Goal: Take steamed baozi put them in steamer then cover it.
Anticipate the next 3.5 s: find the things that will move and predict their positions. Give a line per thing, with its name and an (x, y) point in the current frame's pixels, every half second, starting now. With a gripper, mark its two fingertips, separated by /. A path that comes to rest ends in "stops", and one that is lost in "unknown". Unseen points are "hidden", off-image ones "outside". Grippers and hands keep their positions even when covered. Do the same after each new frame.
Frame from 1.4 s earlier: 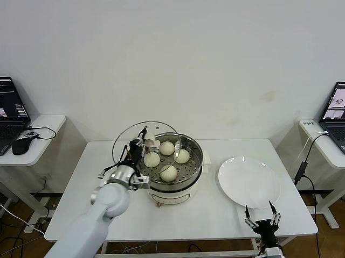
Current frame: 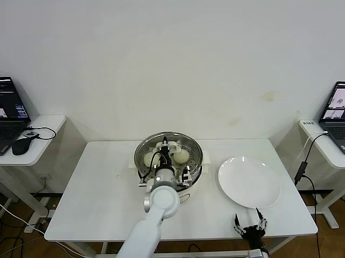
robot's left gripper: (166, 136)/(166, 137) (168, 138)/(168, 139) (170, 138)/(170, 139) (172, 136)/(173, 142) (171, 137)/(174, 152) (143, 146)/(155, 161) (95, 173)/(121, 179) (85, 202)/(111, 202)
robot's right gripper: (257, 209)/(237, 214) (254, 210)/(234, 215) (253, 210)/(233, 215) (251, 210)/(231, 216) (250, 211)/(231, 217) (250, 210)/(230, 216) (247, 208)/(227, 214) (242, 209)/(221, 215)

